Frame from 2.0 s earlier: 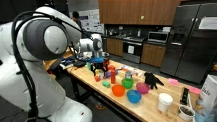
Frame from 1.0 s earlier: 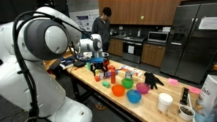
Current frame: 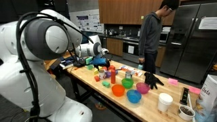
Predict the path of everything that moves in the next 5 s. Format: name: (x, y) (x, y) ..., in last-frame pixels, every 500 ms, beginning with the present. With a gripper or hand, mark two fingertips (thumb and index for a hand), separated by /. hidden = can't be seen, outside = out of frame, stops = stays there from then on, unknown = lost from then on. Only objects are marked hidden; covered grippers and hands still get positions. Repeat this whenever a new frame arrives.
light blue bottle: (140, 67) (164, 75) hidden hidden hidden hidden hidden hidden hidden hidden hidden
human hand: (143, 62)/(141, 63) (169, 73)/(167, 73) outside outside outside outside outside outside outside outside outside
gripper: (108, 70)/(99, 71) (108, 67)/(101, 67) (110, 69)/(104, 66) (110, 71)/(105, 66) (109, 72)/(106, 67) (110, 71)/(107, 66) (110, 71)/(108, 66) (110, 72)/(107, 67) (109, 72)/(107, 67) (108, 72)/(108, 65) (109, 72)/(109, 65)

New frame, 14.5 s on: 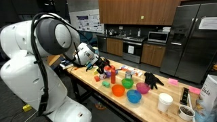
gripper: (107, 75)/(111, 68) (107, 75)/(111, 68) (107, 75)/(111, 68) (107, 75)/(111, 68) (107, 75)/(111, 68) (107, 75)/(111, 68) (107, 75)/(111, 68) (109, 72)/(113, 65) (112, 68)/(114, 60) (109, 73)/(113, 66) (108, 75)/(112, 68)

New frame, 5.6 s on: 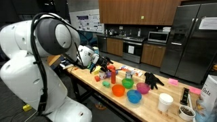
gripper: (111, 71)/(113, 64) (113, 71)/(113, 65) (111, 74)/(111, 69) (110, 75)/(111, 70) (109, 75)/(110, 70) (111, 72)/(111, 67) (114, 69)/(111, 66) (113, 74)/(110, 71) (110, 77)/(109, 74) (112, 72)/(109, 70) (113, 71)/(109, 68)

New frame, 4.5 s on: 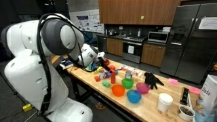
gripper: (112, 73)/(109, 70) (113, 71)/(109, 68) (113, 70)/(109, 68) (115, 67)/(110, 67) (112, 73)/(108, 73) (109, 76)/(106, 74) (109, 75)/(106, 73) (107, 79)/(106, 77) (107, 77)/(106, 76) (113, 69)/(109, 70) (114, 66)/(109, 68)

